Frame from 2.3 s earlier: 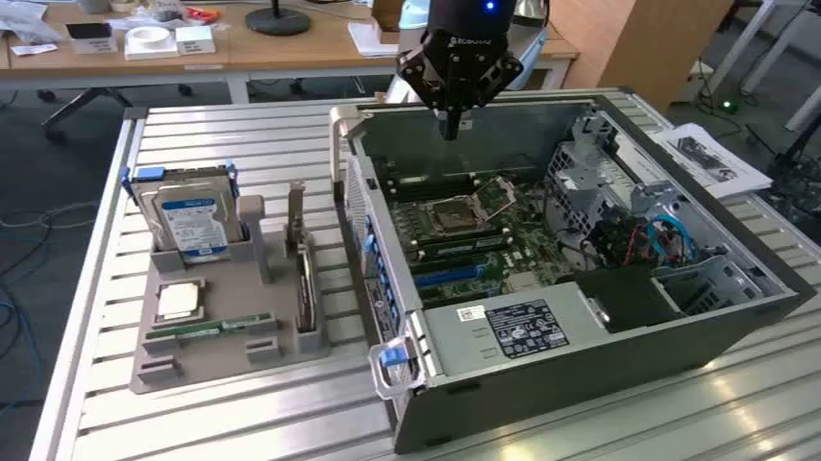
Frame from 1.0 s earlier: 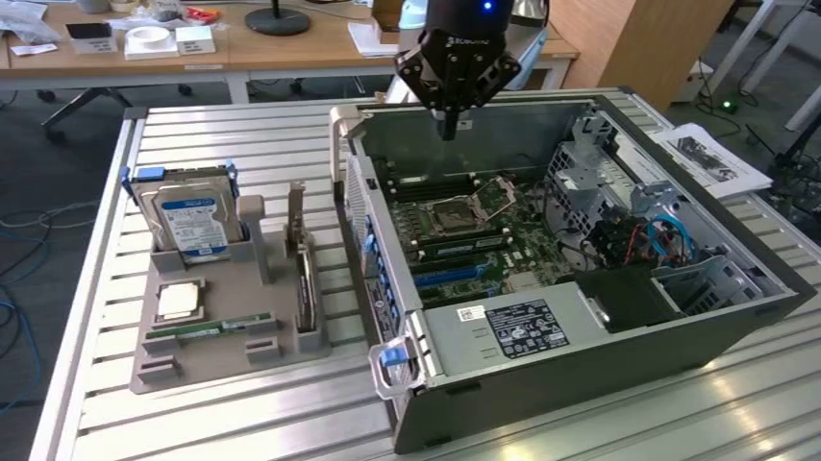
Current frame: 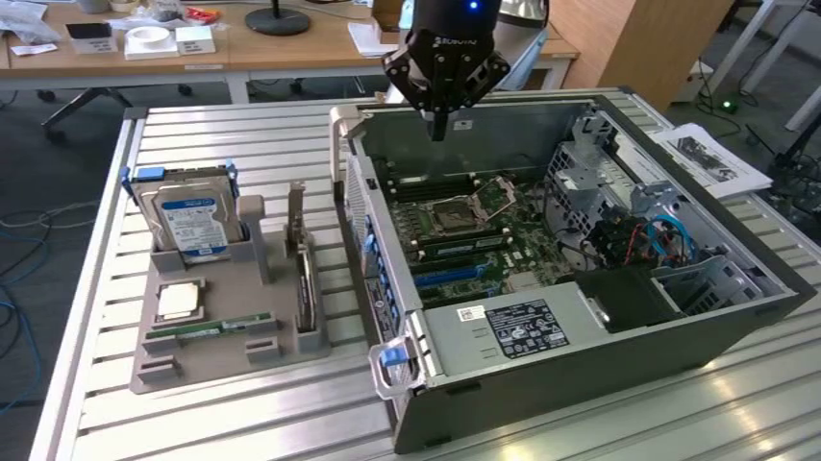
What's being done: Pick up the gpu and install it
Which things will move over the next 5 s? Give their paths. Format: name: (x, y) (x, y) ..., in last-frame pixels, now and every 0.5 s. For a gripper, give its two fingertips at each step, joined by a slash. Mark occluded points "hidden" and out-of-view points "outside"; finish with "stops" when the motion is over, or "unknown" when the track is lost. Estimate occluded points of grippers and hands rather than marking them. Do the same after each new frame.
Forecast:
gripper: (435, 138)/(435, 138) (430, 138)/(429, 139) (426, 139)/(425, 139) (421, 139)/(421, 139) (417, 140)/(416, 140) (413, 140)/(412, 140) (410, 140)/(409, 140) (407, 140)/(406, 140) (404, 141)/(404, 141) stops

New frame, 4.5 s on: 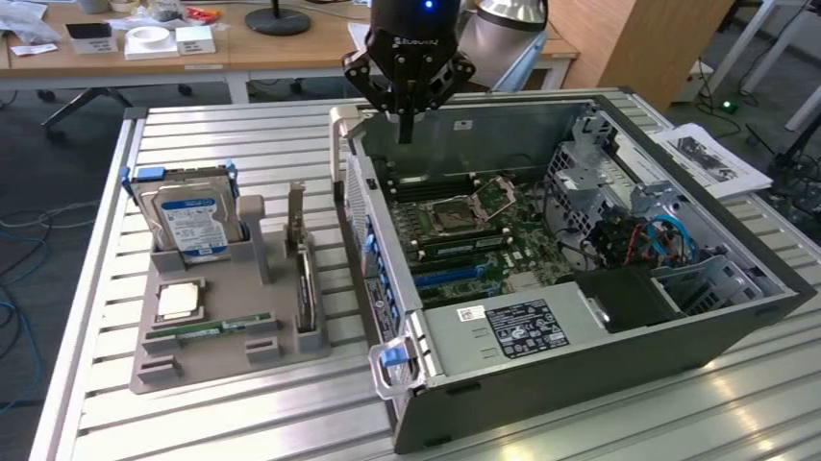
gripper: (403, 141)/(402, 141) (400, 141)/(399, 141) (395, 142)/(395, 142) (388, 142)/(387, 142) (380, 143)/(379, 143) (371, 144)/(370, 144) (360, 145)/(359, 145) (347, 146)/(347, 146) (336, 147)/(335, 147) (326, 148)/(325, 148) (316, 149)/(315, 149)

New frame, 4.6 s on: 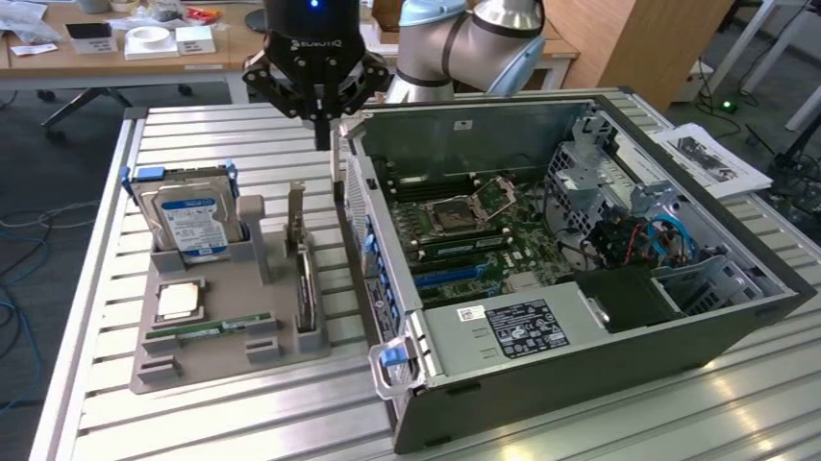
gripper: (324, 148)/(323, 148) (314, 149)/(314, 149) (305, 150)/(305, 150) (303, 151)/(302, 151) (301, 151)/(301, 151) (297, 151)/(297, 151) (297, 151)/(296, 151) (297, 153)/(296, 153) (297, 157)/(296, 157) (297, 163)/(296, 163) (297, 168)/(296, 168)

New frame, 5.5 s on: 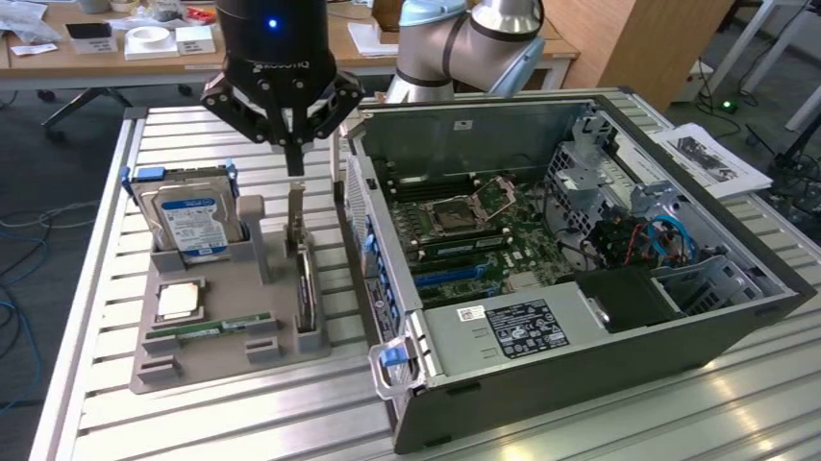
gripper: (297, 173)/(296, 173) (297, 175)/(296, 175) (295, 176)/(294, 176) (287, 176)/(287, 176) (287, 176)/(286, 176) (287, 176)/(286, 176) (290, 176)/(283, 177) (303, 175)/(270, 177) (306, 174)/(266, 177) (307, 178)/(267, 181) (307, 185)/(268, 188)

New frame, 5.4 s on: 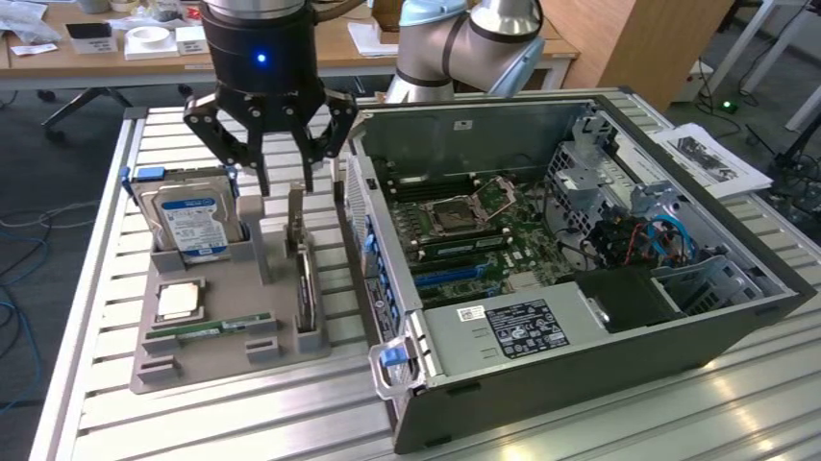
gripper: (308, 190)/(269, 193) (308, 194)/(270, 197) (309, 199)/(271, 202) (309, 204)/(272, 207) (310, 208)/(273, 212) (310, 212)/(273, 215) (310, 215)/(274, 218) (311, 218)/(275, 221) (311, 221)/(275, 224) (311, 226)/(276, 229) (312, 229)/(277, 233)

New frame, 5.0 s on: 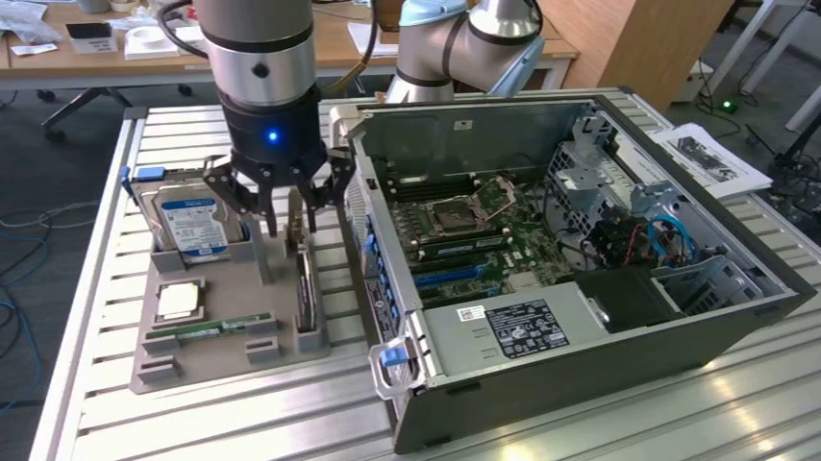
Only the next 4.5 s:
gripper: (312, 229)/(277, 233) (312, 233)/(277, 236) (312, 236)/(278, 239) (313, 239)/(279, 243) (313, 243)/(279, 247) (313, 247)/(280, 250) (314, 250)/(281, 253) (314, 253)/(281, 256) stops

